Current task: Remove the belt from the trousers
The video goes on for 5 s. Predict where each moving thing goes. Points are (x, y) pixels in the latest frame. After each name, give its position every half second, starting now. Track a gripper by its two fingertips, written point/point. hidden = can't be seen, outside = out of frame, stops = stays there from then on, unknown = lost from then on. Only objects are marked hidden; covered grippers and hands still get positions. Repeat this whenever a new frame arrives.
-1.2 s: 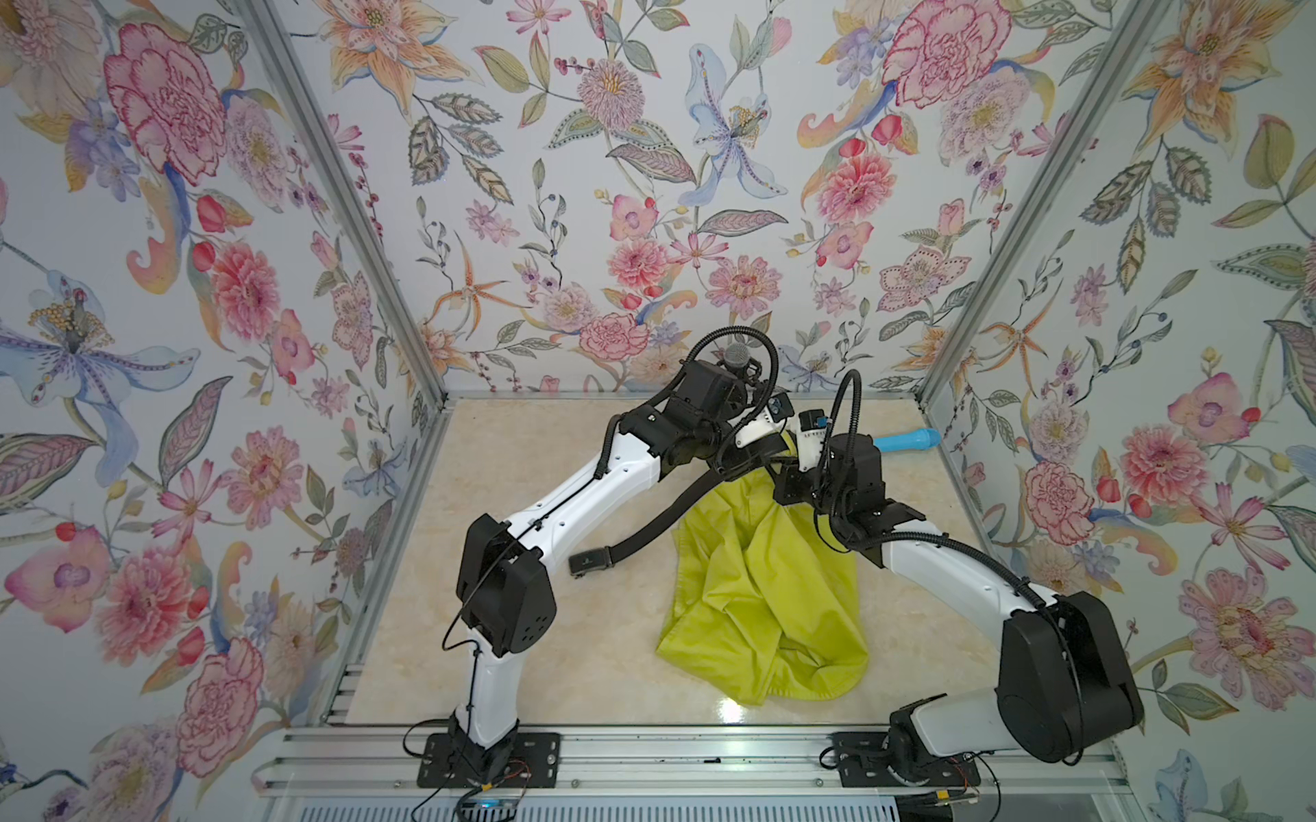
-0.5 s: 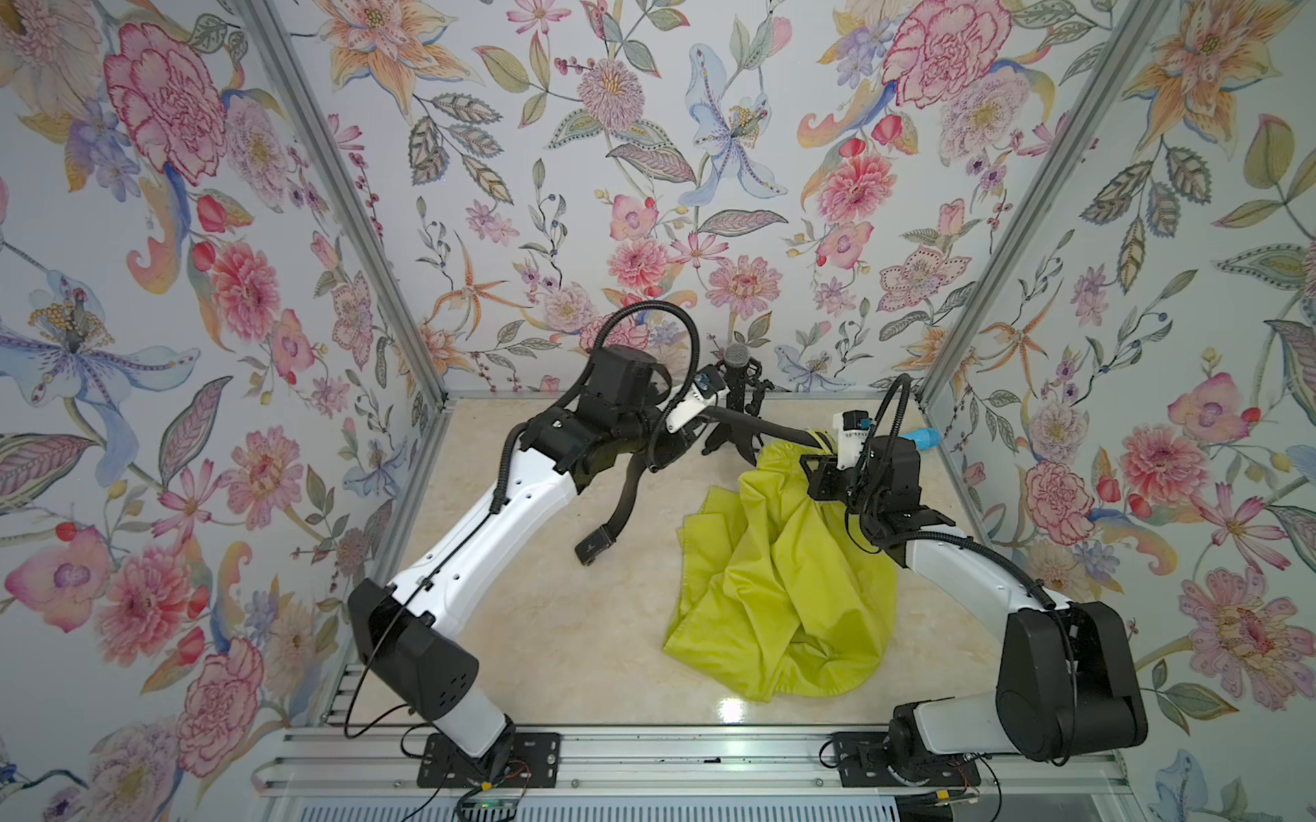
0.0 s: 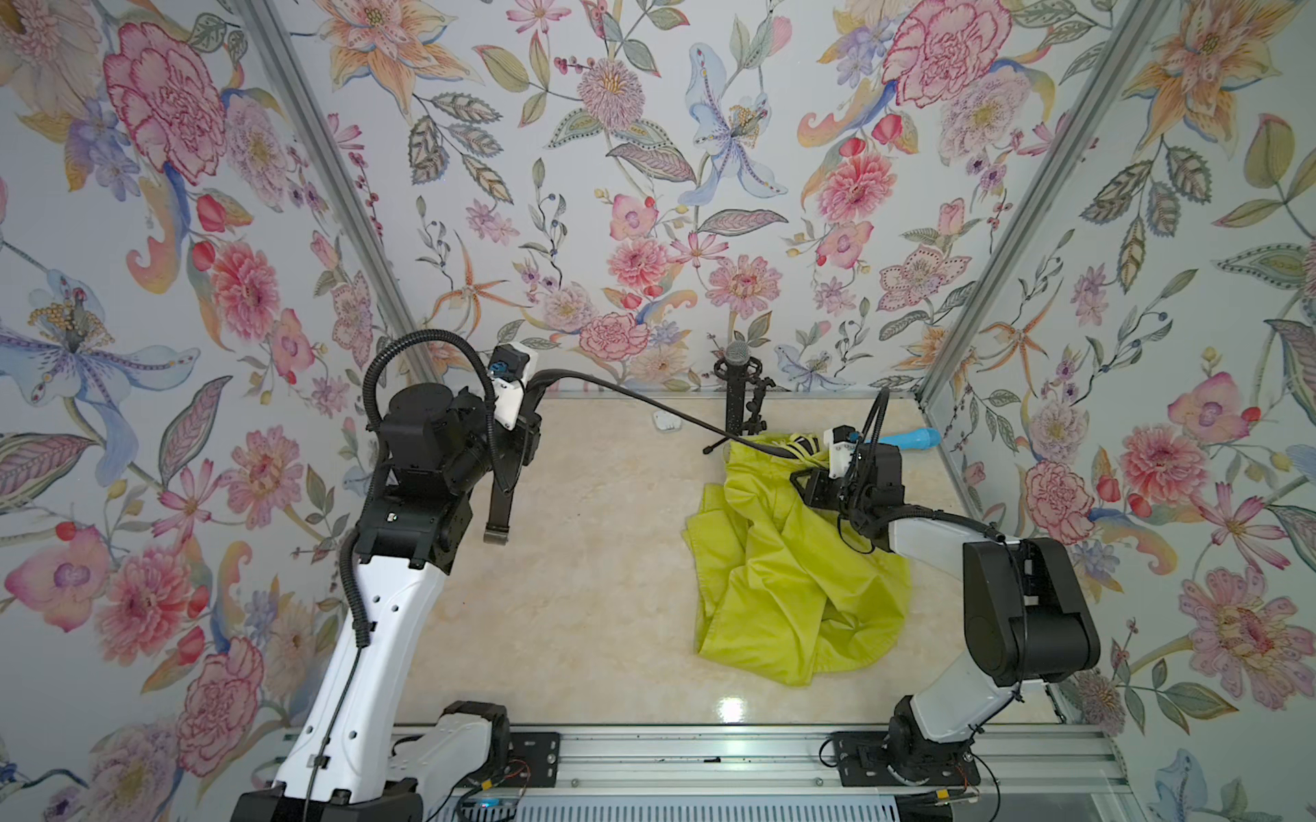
black belt: (598, 382) (649, 444) (652, 494) (642, 530) (644, 530) (669, 493) (688, 458) (687, 471) (711, 507) (732, 532) (732, 532)
robot's left gripper: (533, 383)/(540, 387) (617, 458)/(631, 478) (641, 437)/(667, 489) (773, 395)/(788, 440) (772, 464)/(780, 497) (778, 440)/(780, 445) (683, 318)/(689, 324) (712, 378)/(718, 382) (668, 466)/(712, 496) (543, 452)/(602, 468) (460, 526)/(516, 527)
robot's right gripper: (793, 477)/(800, 478) (804, 468)/(807, 468) (797, 479)/(799, 479) (798, 491)/(800, 491) (806, 491)/(808, 492) (833, 488)/(835, 488) (830, 492)/(837, 495) (795, 467)/(826, 470) (819, 456)/(861, 459) (865, 469)/(921, 481) (836, 535)/(889, 535)

